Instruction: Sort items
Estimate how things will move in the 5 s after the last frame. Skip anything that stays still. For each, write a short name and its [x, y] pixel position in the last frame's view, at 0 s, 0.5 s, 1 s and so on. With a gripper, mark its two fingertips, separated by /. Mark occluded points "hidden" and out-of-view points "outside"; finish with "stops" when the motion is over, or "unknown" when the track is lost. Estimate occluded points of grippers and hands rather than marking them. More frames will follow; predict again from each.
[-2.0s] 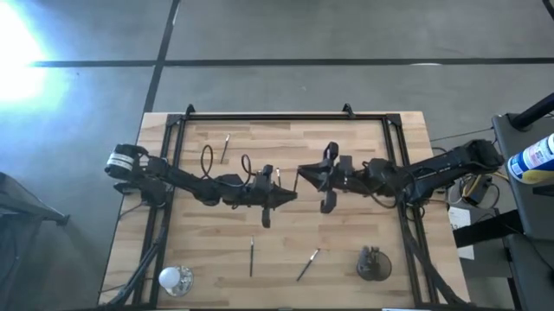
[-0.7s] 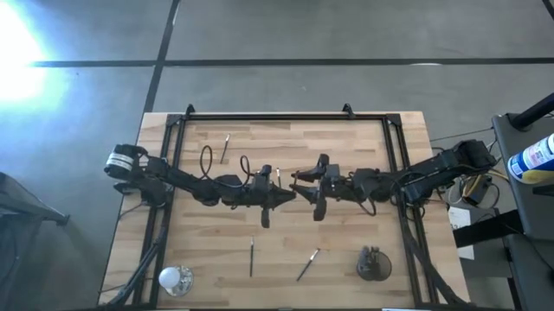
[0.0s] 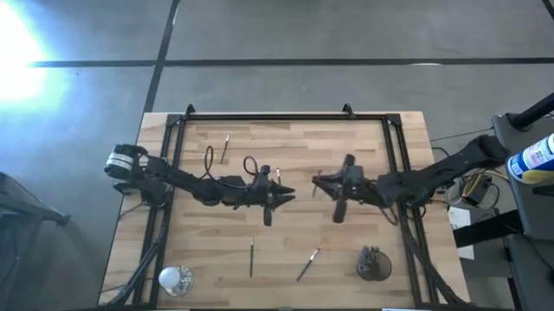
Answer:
thin black paintbrush: [316, 184] [347, 212] [362, 237] [368, 250] [369, 257] stops
robot's left gripper: [294, 191]/[295, 196] [293, 190]/[293, 195] [293, 190]/[293, 195] [293, 190]/[293, 195] [292, 190]/[293, 195] [292, 190]/[293, 195] [290, 195]/[291, 199] [282, 206]/[282, 206] [258, 224]/[258, 224] [250, 236]/[256, 238] [250, 234]/[253, 235]
robot's right gripper: [312, 180]/[312, 180] [346, 208]/[346, 207] [354, 236]/[355, 235] [367, 246]/[367, 246] [368, 254]/[368, 254] [369, 258]/[372, 254] [366, 259]/[367, 256] [339, 223]/[339, 222] [329, 201]/[329, 201] stops

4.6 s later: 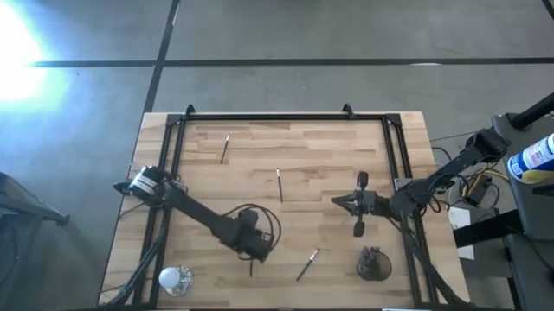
thin black paintbrush: [251, 257] [251, 257] [251, 257] [251, 258] [252, 257] hidden [289, 228] [296, 233] [304, 238] stops
robot's left gripper: [250, 235]/[257, 237] [250, 235]/[251, 235] [253, 232]/[253, 232] [252, 242]/[257, 243] [250, 241]/[253, 242] [260, 224]/[260, 224] [283, 212]/[283, 212] [280, 231]/[282, 234] [288, 242]/[291, 248] [290, 242]/[293, 249] [284, 239]/[286, 244]
robot's right gripper: [331, 200]/[331, 200] [331, 201]/[331, 201] [331, 201]/[331, 201] [331, 201]/[331, 201] [331, 201]/[331, 201] [331, 201]/[331, 201] [329, 203]/[329, 203] [324, 210]/[324, 210] [322, 217]/[322, 217] [325, 220]/[325, 219] [321, 228]/[318, 222]

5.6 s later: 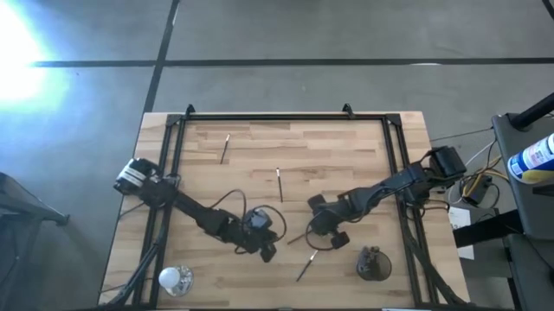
thin black paintbrush: [304, 235] [300, 232] [300, 232] [300, 232] [299, 231] [297, 230] [296, 226] [300, 215] [303, 204] [312, 197] [337, 209]
robot's left gripper: [277, 236]/[279, 239] [281, 237]/[283, 240] [279, 237]/[282, 242] [279, 238]/[282, 243] [279, 235]/[282, 239] [279, 237]/[282, 242] [282, 239]/[282, 239] [290, 221]/[290, 222] [303, 202]/[303, 203] [306, 199]/[306, 200] [304, 196]/[305, 202]
robot's right gripper: [315, 229]/[315, 229] [309, 226]/[309, 226] [315, 227]/[314, 225] [313, 227]/[312, 224] [312, 226]/[312, 226] [305, 226]/[305, 226] [306, 227]/[305, 225] [319, 207]/[319, 198] [318, 189]/[318, 179] [311, 184]/[311, 182] [324, 190]/[324, 190]

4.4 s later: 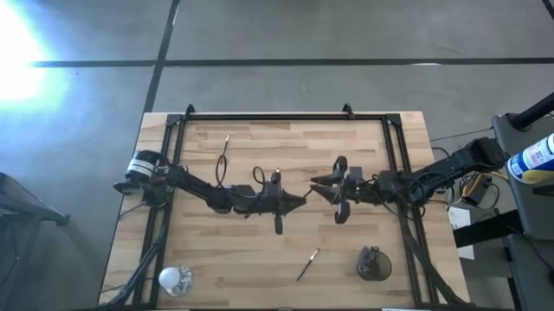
thin black paintbrush: [306, 194] [332, 206] [361, 226] [374, 258] stops
thin black paintbrush: [225, 149] [225, 149] [225, 149] [225, 149] [225, 149] [225, 149] [225, 149] [225, 149] [225, 149] [226, 146] [245, 157]
robot's left gripper: [306, 199]/[306, 200] [304, 196]/[305, 202] [303, 196]/[304, 203] [303, 197]/[304, 204] [299, 198]/[301, 205] [268, 172]/[269, 173] [239, 142]/[239, 142] [226, 136]/[229, 138] [227, 133]/[232, 135] [230, 134]/[230, 134] [259, 141]/[259, 141]
robot's right gripper: [310, 186]/[311, 180] [318, 187]/[318, 187] [353, 214]/[353, 214] [371, 252]/[371, 252] [370, 256]/[370, 255] [366, 255]/[366, 253] [330, 233]/[330, 233] [323, 227]/[323, 227] [323, 226]/[323, 226] [323, 226]/[323, 226] [321, 214]/[321, 214]

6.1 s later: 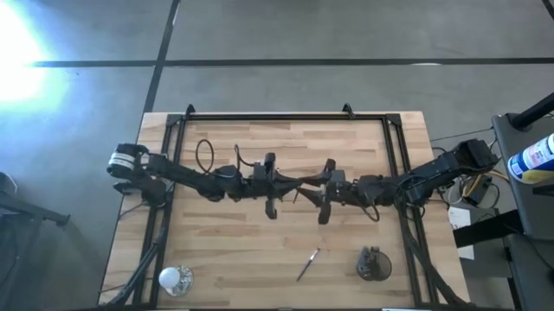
thin black paintbrush: [298, 191] [309, 203] [351, 232] [369, 257] stops
black paintbrush with wide silver ferrule: [308, 264] [308, 264] [308, 264] [308, 264] [308, 264] [308, 264] [308, 264] [308, 264] [304, 260] [295, 249] [285, 238]
robot's left gripper: [301, 181]/[301, 181] [300, 179]/[300, 180] [299, 181]/[299, 186] [298, 184]/[299, 189] [296, 187]/[297, 192] [289, 193]/[290, 197] [283, 201]/[283, 206] [280, 206]/[281, 210] [279, 206]/[280, 210] [276, 226]/[277, 230] [279, 232]/[280, 238]
robot's right gripper: [296, 188]/[298, 180] [302, 194]/[302, 194] [346, 225]/[346, 224] [368, 259]/[368, 258] [371, 262]/[371, 260] [374, 255]/[375, 244] [333, 244]/[333, 243] [323, 252]/[320, 245] [320, 252]/[318, 249] [316, 238]/[316, 238] [300, 224]/[300, 224]

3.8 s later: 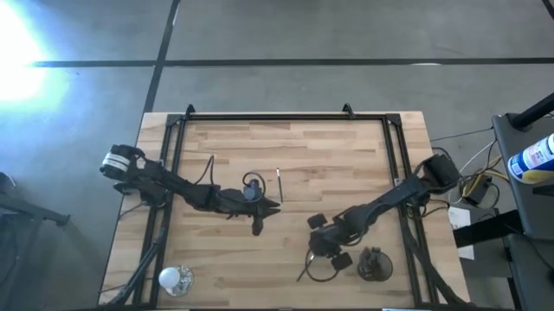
black paintbrush with wide silver ferrule: [308, 264] [298, 253] [289, 242] [283, 233] [281, 225] [279, 217] [282, 208] [289, 199] [295, 196] [329, 215] [364, 248]
robot's left gripper: [280, 207]/[280, 211] [278, 219]/[278, 222] [279, 230]/[280, 236] [279, 234]/[280, 240] [280, 235]/[280, 240] [282, 229]/[282, 230] [285, 206]/[285, 207] [291, 198]/[291, 199] [292, 197]/[292, 198] stops
robot's right gripper: [320, 253]/[317, 248] [322, 247]/[322, 247] [304, 229]/[304, 228] [299, 221]/[299, 221] [296, 221]/[296, 221] [302, 217]/[301, 213] [297, 206]/[298, 196] [289, 197]/[289, 189] [286, 192]/[286, 192] [322, 208]/[322, 207] [368, 245]/[368, 244]

